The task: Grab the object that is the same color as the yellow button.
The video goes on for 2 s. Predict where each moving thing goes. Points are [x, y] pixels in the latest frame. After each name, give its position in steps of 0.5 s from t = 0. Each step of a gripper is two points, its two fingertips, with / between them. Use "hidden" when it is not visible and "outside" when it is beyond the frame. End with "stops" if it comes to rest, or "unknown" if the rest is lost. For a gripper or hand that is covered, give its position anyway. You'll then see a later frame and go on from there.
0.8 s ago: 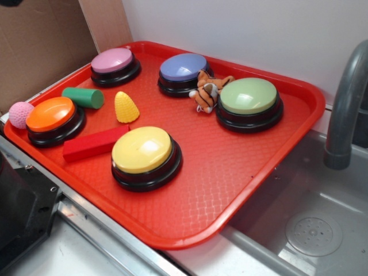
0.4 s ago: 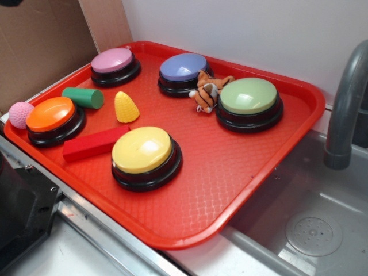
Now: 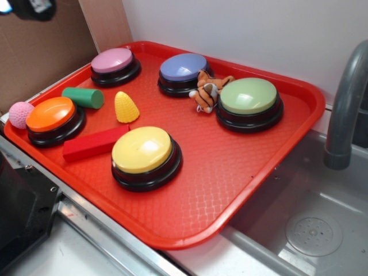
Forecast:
robot's right gripper: [12, 16]/[46, 21] [70, 45]/[103, 46] [97, 79]/[133, 80] [105, 108]/[141, 111] [117, 113]/[148, 115]

